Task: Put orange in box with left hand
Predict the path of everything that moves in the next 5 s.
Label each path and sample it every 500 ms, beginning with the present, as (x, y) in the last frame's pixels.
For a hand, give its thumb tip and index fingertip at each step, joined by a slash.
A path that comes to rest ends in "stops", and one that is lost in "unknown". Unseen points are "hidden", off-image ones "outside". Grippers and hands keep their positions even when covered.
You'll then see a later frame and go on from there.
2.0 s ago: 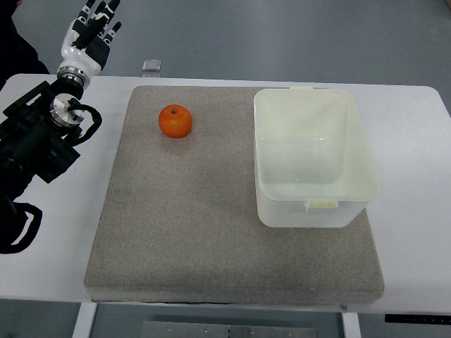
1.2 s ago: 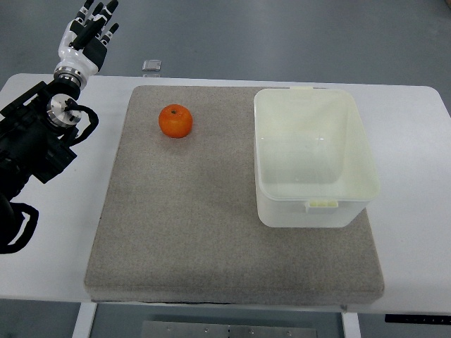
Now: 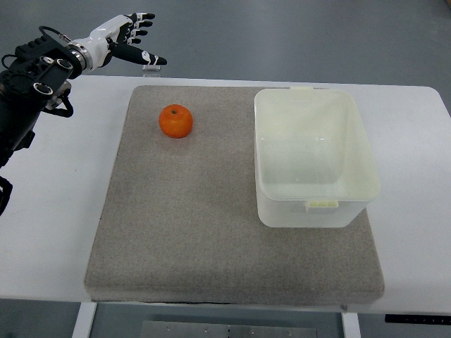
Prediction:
orange: (175, 121) (175, 121) (175, 121) (175, 121) (175, 121) (175, 121) (175, 122) (172, 124) (174, 114) (191, 80) (232, 63)
black and white robot hand: (166, 62)/(154, 15) (170, 98)/(181, 49) (170, 110)/(194, 67) (155, 128)/(191, 90) (156, 141)/(191, 106) (161, 147)/(194, 112) (165, 145)/(194, 113) (168, 143)/(191, 117) (172, 132)/(192, 107) (189, 101)/(210, 72) (227, 88)/(256, 56)

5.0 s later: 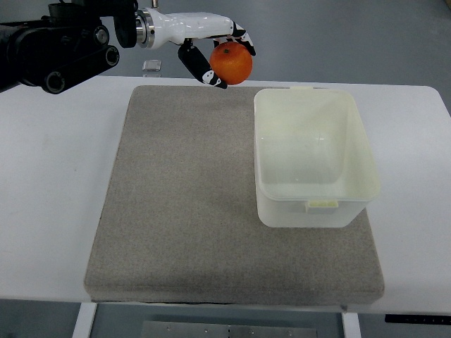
orange: (231, 63) (284, 101) (310, 151) (313, 157) (304, 158) (298, 174) (291, 189) stops
black and white robot hand: (226, 87)/(254, 55) (270, 126)/(313, 98) (293, 173)/(339, 152) (297, 178)/(341, 159) (295, 165)/(340, 141) (296, 157)/(346, 128) (298, 149)/(352, 115) (249, 87)/(282, 42) (187, 51)/(191, 7) (161, 58)/(151, 25) (155, 53)/(136, 30)

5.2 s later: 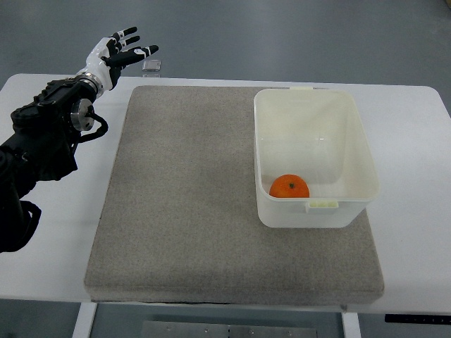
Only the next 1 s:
black and white robot hand: (157, 48)/(136, 29) (136, 35)/(118, 26) (131, 27)/(114, 18)

